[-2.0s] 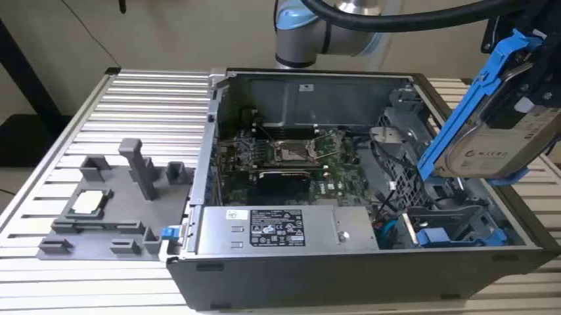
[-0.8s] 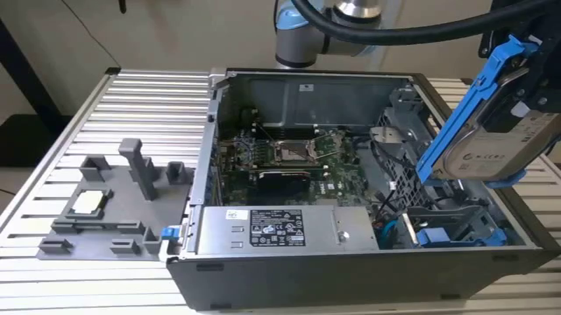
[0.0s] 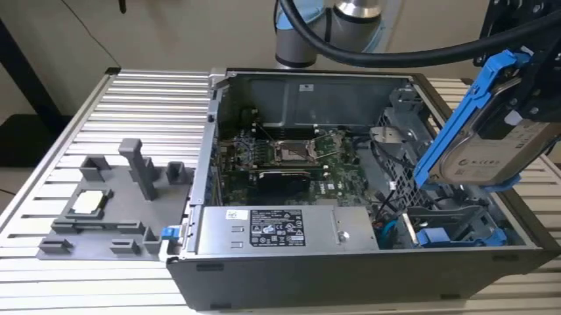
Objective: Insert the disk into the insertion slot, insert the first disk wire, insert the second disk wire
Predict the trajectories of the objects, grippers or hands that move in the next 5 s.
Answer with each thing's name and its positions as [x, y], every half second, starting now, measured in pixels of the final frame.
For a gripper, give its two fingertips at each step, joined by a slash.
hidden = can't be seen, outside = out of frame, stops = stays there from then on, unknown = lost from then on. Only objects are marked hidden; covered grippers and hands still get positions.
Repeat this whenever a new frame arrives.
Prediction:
hard disk in blue caddy: [506, 124] [505, 127] [504, 129] [502, 133] [501, 139] [501, 145] [499, 150] [496, 154] [493, 158] [490, 161] [488, 164]
gripper: [476, 120]/[490, 135] [474, 123]/[488, 138] [474, 124]/[487, 139] [471, 128]/[484, 143] [471, 133]/[483, 148] [473, 138]/[486, 153] [473, 143]/[486, 159] [471, 148]/[483, 164] [468, 154]/[480, 170] stops

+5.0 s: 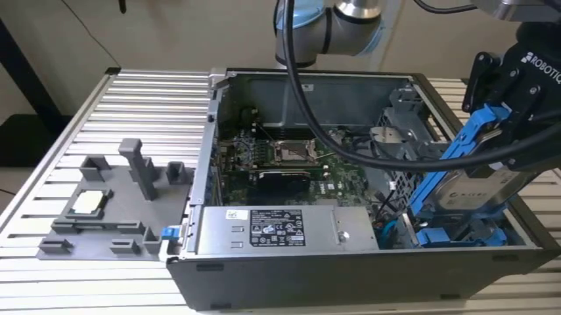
hard disk in blue caddy: [488, 164] [487, 165] [485, 168] [483, 171] [483, 174] [483, 177] [483, 180] [481, 184] [479, 187] [476, 191] [473, 195]
gripper: [465, 157]/[477, 173] [465, 158]/[476, 174] [463, 161]/[474, 177] [460, 164]/[471, 181] [459, 167]/[470, 183] [462, 170]/[473, 186] [462, 172]/[473, 188] [460, 175]/[471, 191] [456, 180]/[467, 195] [452, 184]/[462, 200] [448, 188]/[458, 203]

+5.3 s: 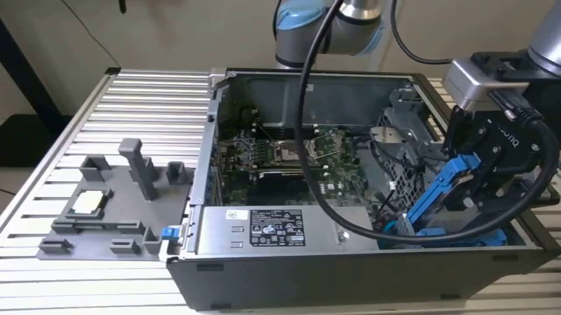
hard disk in blue caddy: [472, 197] [466, 204] [447, 225] [444, 229] stops
gripper: [446, 190]/[456, 205] [444, 193]/[453, 209] [445, 187]/[458, 208] [452, 177]/[466, 198] [456, 174]/[469, 195] [461, 167]/[474, 188] [468, 162]/[481, 183] [472, 159]/[486, 178] [469, 159]/[484, 177] stops

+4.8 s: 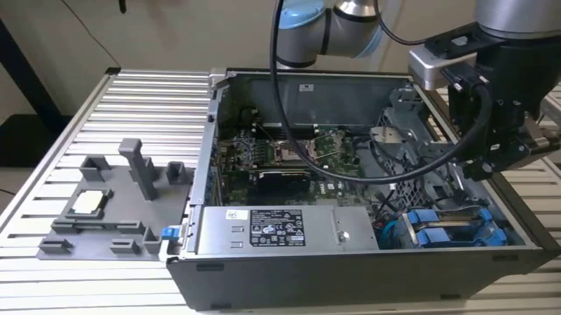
black disk wire: [433, 163] [433, 163] [433, 163] [434, 164] [436, 165] [437, 167] [438, 168] [440, 169] stops
gripper: [466, 157]/[481, 175] [465, 161]/[481, 178] [466, 162]/[481, 179] [467, 164]/[483, 181] [470, 169]/[481, 180] [473, 172]/[478, 177] [473, 172]/[478, 177] [474, 176]/[479, 181] [474, 178]/[479, 183] stops

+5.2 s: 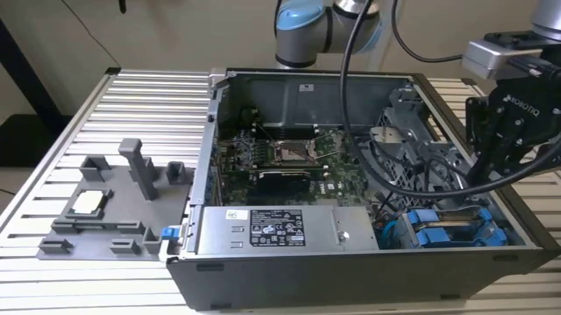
black disk wire: [444, 172] [444, 174] [444, 175] [444, 177] [444, 179] [444, 182] stops
gripper: [476, 181]/[481, 186] [476, 182]/[481, 187] [474, 184]/[479, 190] [473, 186]/[478, 192] [474, 191]/[479, 197] [474, 195]/[478, 201] [471, 196]/[476, 201] [470, 197]/[475, 202] [470, 198]/[474, 204] stops

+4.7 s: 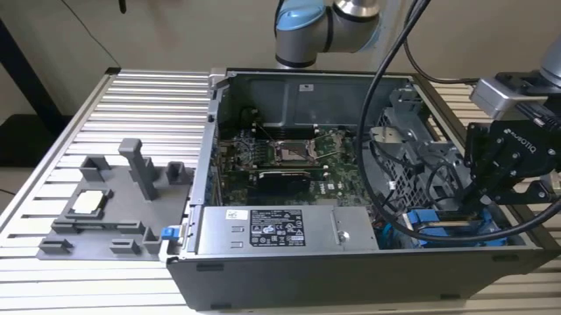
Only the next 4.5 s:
gripper: [468, 200]/[472, 205] [467, 201]/[471, 206] [467, 202]/[471, 207] [465, 204]/[469, 210] [465, 206]/[469, 212] [469, 196]/[477, 207] [479, 186]/[487, 196] [484, 180]/[493, 190] [484, 180]/[493, 190] [479, 173]/[487, 183]

